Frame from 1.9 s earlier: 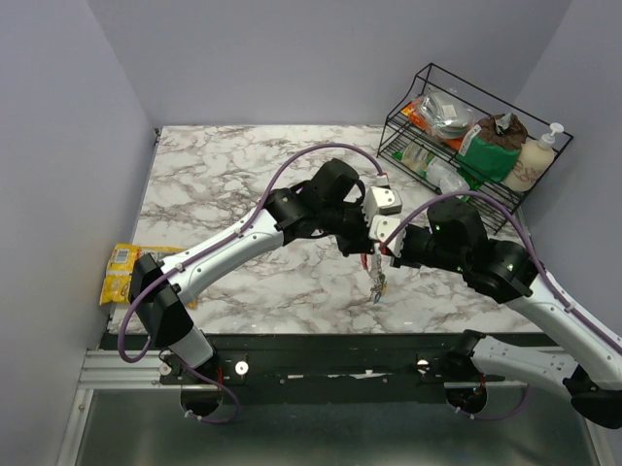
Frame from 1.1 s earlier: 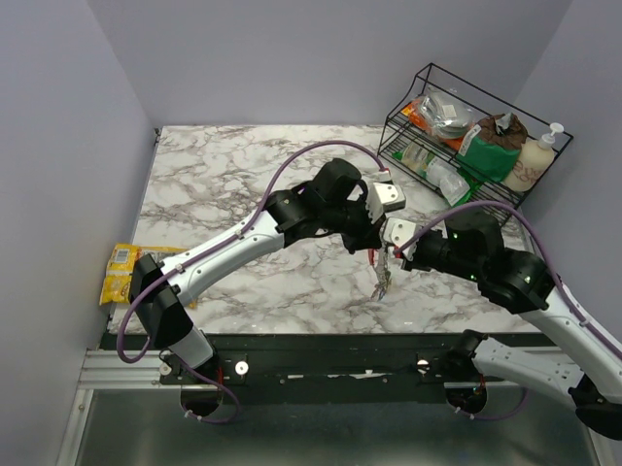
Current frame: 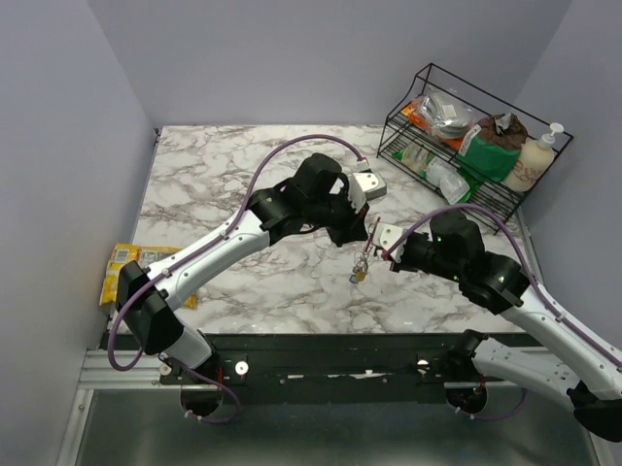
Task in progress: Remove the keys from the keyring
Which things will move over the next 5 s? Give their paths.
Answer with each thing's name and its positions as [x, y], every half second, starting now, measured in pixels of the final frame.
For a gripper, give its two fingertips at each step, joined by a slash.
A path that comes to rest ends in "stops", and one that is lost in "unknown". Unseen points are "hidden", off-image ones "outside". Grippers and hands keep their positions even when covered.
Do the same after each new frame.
red-handled metal keyring with tagged keys: [367, 248] [362, 255] [370, 257] [384, 275] [373, 263] [368, 263] [376, 258] [376, 261] [371, 262] stops
robot's left gripper: [367, 236]/[367, 236] [365, 236]/[365, 236] [363, 231]/[365, 236] [359, 222]/[367, 237] [368, 234]/[373, 253] [371, 239]/[374, 258] [371, 243]/[374, 263] [372, 245]/[374, 265] [372, 248]/[373, 267] stops

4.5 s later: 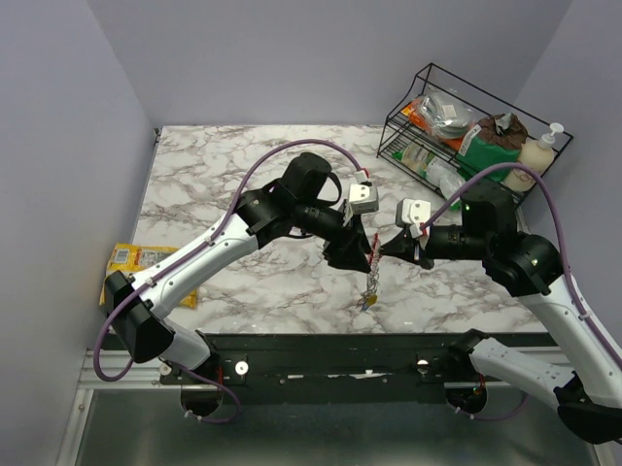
robot's left gripper: [372, 253]/[372, 270] [370, 251]/[370, 266] [367, 248]/[367, 263] [371, 251]/[371, 266] [370, 248]/[371, 263] [369, 245]/[370, 260] [374, 252]/[374, 266] [374, 247]/[376, 262] [379, 254]/[380, 260] stops

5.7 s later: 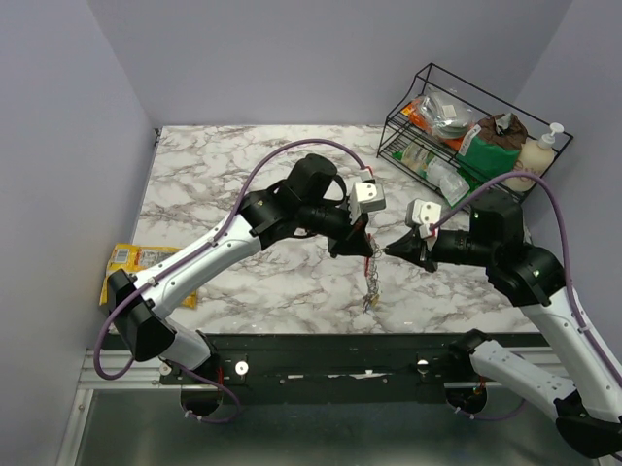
red-handled metal keyring with tagged keys: [370, 265] [366, 263] [365, 262] [363, 263] [363, 265] [365, 274] [378, 289] [370, 282] [383, 276] [384, 279] [377, 279]
robot's left gripper: [374, 255]/[374, 255] [373, 252]/[373, 252] [372, 251]/[372, 251] [370, 251]/[370, 251] [370, 251]/[370, 251] [369, 250]/[369, 250] [367, 237]/[369, 247] [374, 247]/[376, 266] [381, 254]/[382, 276] [380, 251]/[383, 272] [381, 249]/[384, 270]
robot's right gripper: [386, 248]/[386, 248] [385, 254]/[385, 254] [385, 254]/[385, 254] [381, 258]/[381, 258] [380, 261]/[380, 261] [386, 267]/[386, 267] [395, 273]/[395, 273] [388, 263]/[388, 263] [385, 257]/[385, 257] [387, 260]/[387, 260] [388, 262]/[388, 262]

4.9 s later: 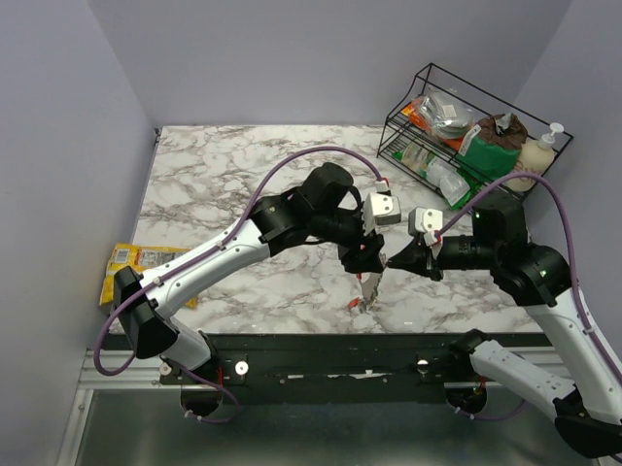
red-handled metal keyring with tagged keys: [370, 279] [381, 280] [375, 280] [378, 280] [377, 278] [375, 274] [372, 271] [367, 268] [363, 266] [380, 274] [391, 279]
robot's left gripper: [381, 249]/[384, 270] [381, 249]/[385, 271] [383, 249]/[386, 272] [384, 250]/[387, 273] [385, 260]/[386, 265] [386, 261]/[386, 264] [382, 256]/[382, 257] [378, 253]/[378, 255] [377, 252]/[377, 253] [375, 242]/[379, 261] [380, 250]/[380, 276]

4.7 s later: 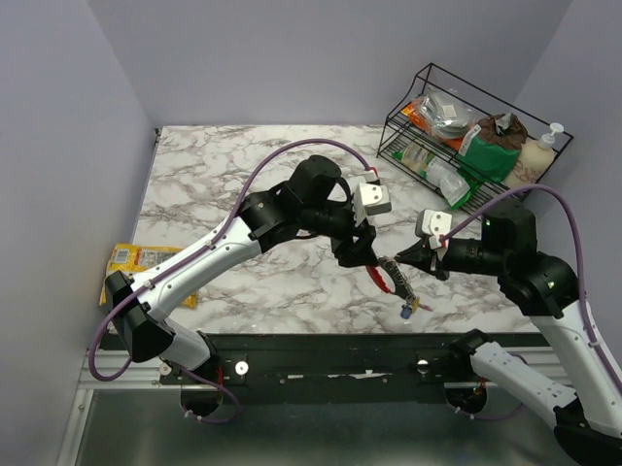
red-handled metal keyring with tagged keys: [393, 280] [390, 278] [375, 277] [382, 280] [377, 278] [379, 273] stops
robot's left gripper: [375, 240]/[379, 263] [384, 256]/[383, 282] [386, 258]/[386, 283] [384, 252]/[386, 277] [382, 252]/[382, 277] [385, 261]/[383, 285] [385, 258]/[385, 282] [386, 255]/[387, 279] [390, 267]/[390, 288] [389, 263]/[391, 280] [391, 266]/[391, 268]

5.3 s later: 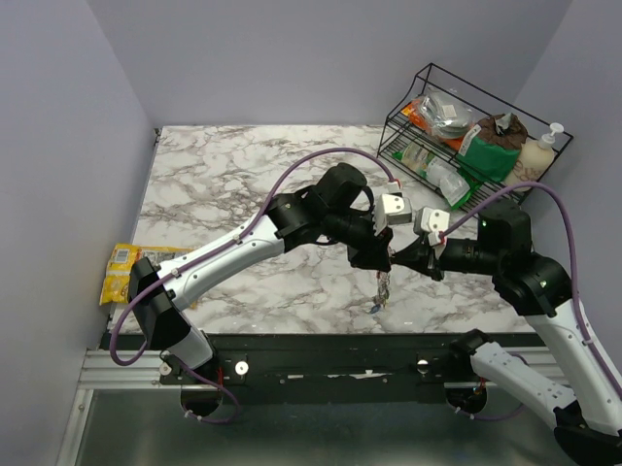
red-handled metal keyring with tagged keys: [384, 272] [387, 273] [384, 275] [376, 260] [377, 257] [374, 260] [375, 262] [386, 275] [373, 276] [382, 277] [379, 265]
robot's left gripper: [391, 264]/[391, 270] [390, 263]/[391, 270] [391, 266]/[391, 266] [383, 255]/[383, 255] [380, 252]/[380, 252] [379, 254]/[379, 254] [378, 254]/[378, 254] [380, 250]/[381, 252] [380, 247]/[382, 254] [379, 243]/[382, 258] [379, 242]/[382, 260]

